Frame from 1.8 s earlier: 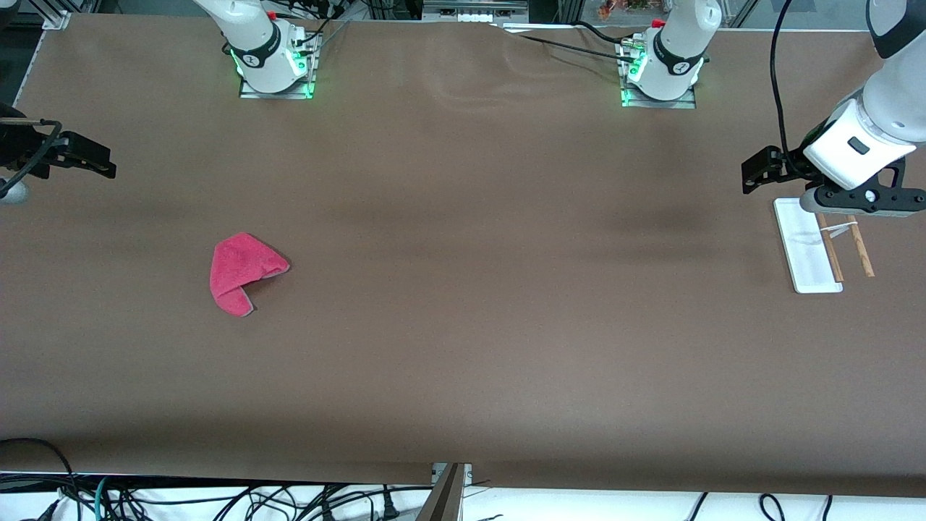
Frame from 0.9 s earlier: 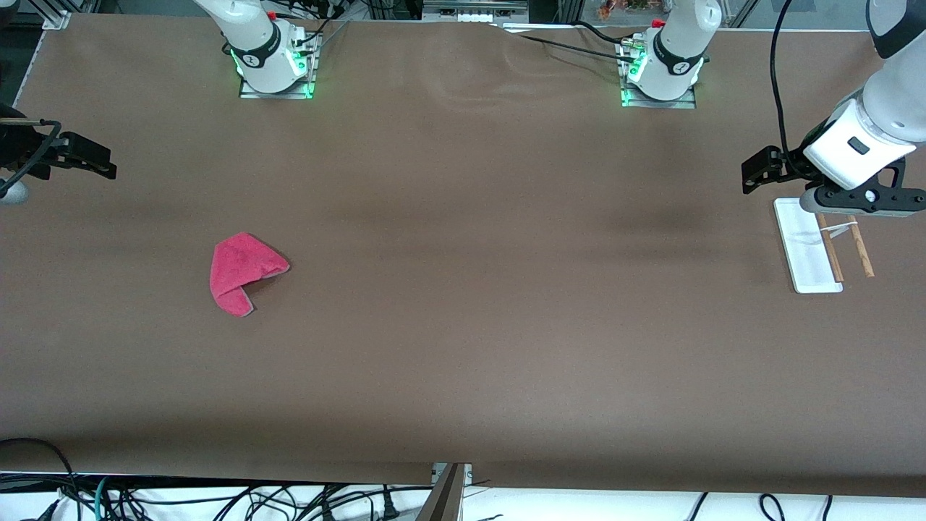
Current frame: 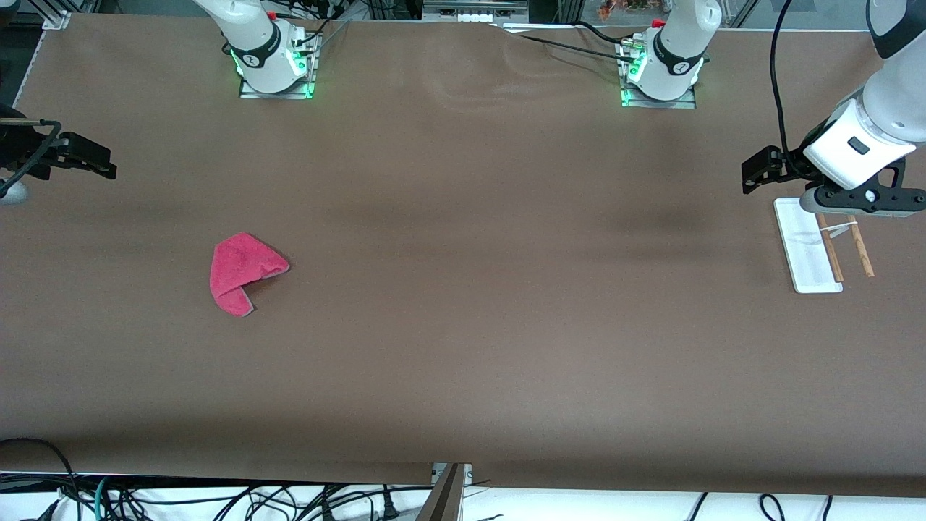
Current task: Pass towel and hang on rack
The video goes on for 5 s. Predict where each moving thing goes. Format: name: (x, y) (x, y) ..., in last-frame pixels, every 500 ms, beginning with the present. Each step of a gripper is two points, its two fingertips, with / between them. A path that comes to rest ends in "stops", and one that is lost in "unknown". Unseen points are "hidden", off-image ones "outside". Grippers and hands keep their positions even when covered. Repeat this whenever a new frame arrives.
robot's right gripper: (50, 174)/(111, 173) (50, 174)/(111, 174) (50, 174)/(111, 174) (57, 180)/(117, 180) (69, 203)/(125, 203) (96, 229)/(148, 229) (153, 264)/(200, 261) (195, 287)/(237, 282) (212, 301)/(252, 297) (223, 313)/(262, 308) (225, 312)/(263, 307)

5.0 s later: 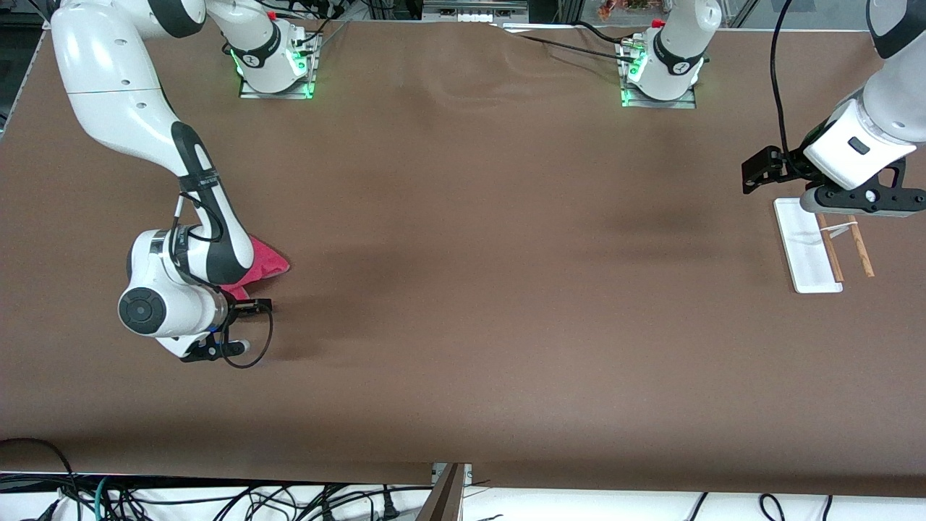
pink towel: (243, 269) (244, 269) (247, 267) (247, 266) (246, 266) (244, 265) (242, 265) (240, 280) (237, 293) (244, 298) (287, 294)
robot's right gripper: (225, 312)/(263, 307) (234, 310)/(260, 307) (243, 310)/(252, 309) (246, 309)/(247, 309) (244, 312)/(244, 312) (232, 308)/(233, 308) (216, 299)/(217, 299) (201, 292)/(202, 292) (190, 284)/(191, 284) (200, 280)/(201, 280) (238, 277)/(239, 277)

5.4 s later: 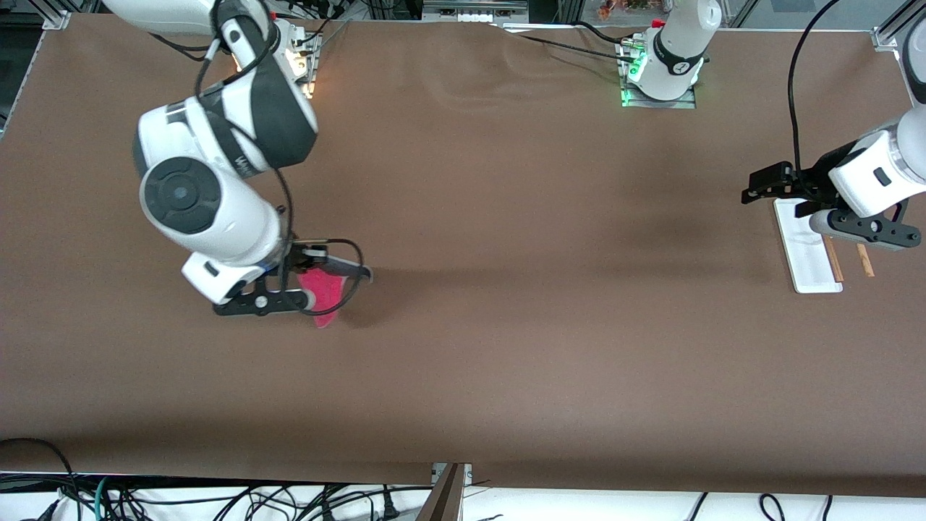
pink towel: (327, 289) (405, 284) (462, 256) (496, 236) (497, 229) (496, 229) (498, 228) (501, 227) (513, 222) (537, 226) (602, 258)
robot's left gripper: (746, 198)/(795, 210) (695, 197)/(721, 227) (635, 203)/(648, 246) (591, 207)/(600, 253) (563, 200)/(572, 244) (517, 173)/(527, 215) (513, 187)/(517, 203) (518, 197)/(518, 198) (524, 203)/(525, 204) (536, 210)/(537, 211) (632, 227)/(633, 228)
robot's right gripper: (298, 269)/(299, 269) (384, 250)/(385, 250) (454, 222)/(455, 222) (501, 198)/(502, 198) (508, 191)/(509, 191) (509, 191)/(510, 191) (509, 192)/(510, 191) (509, 192)/(510, 191) (503, 193)/(516, 191) (478, 195)/(529, 189) (443, 209)/(496, 198)

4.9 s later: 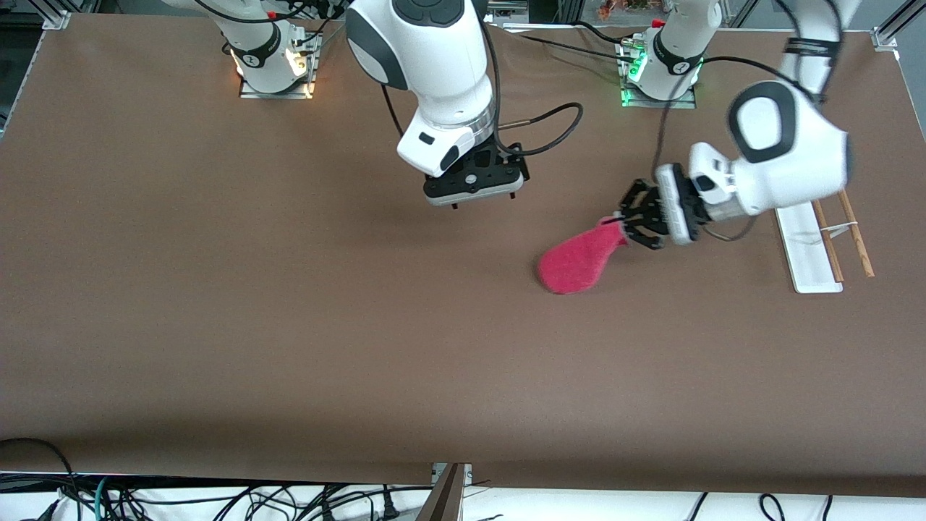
pink towel: (579, 259) (679, 256) (743, 243) (807, 229) (847, 222) (842, 225) (828, 226) stops
robot's left gripper: (605, 226)/(606, 227) (704, 223)/(705, 224) (806, 208)/(807, 209) (894, 191)/(894, 192) (916, 197)/(917, 197) (907, 219)/(908, 220) (898, 216)/(914, 227) (907, 215)/outside (875, 204)/(925, 226) (821, 200)/(877, 216) (785, 206)/(841, 215)
robot's right gripper: (455, 205)/(508, 195) (377, 235)/(433, 222) (266, 277)/(327, 263) (138, 303)/(204, 296) (70, 270)/(133, 268) (48, 225)/(111, 223) (39, 177)/(100, 176) (56, 180)/(116, 177) (58, 183)/(119, 181) (60, 187)/(121, 185) (61, 191)/(121, 190)

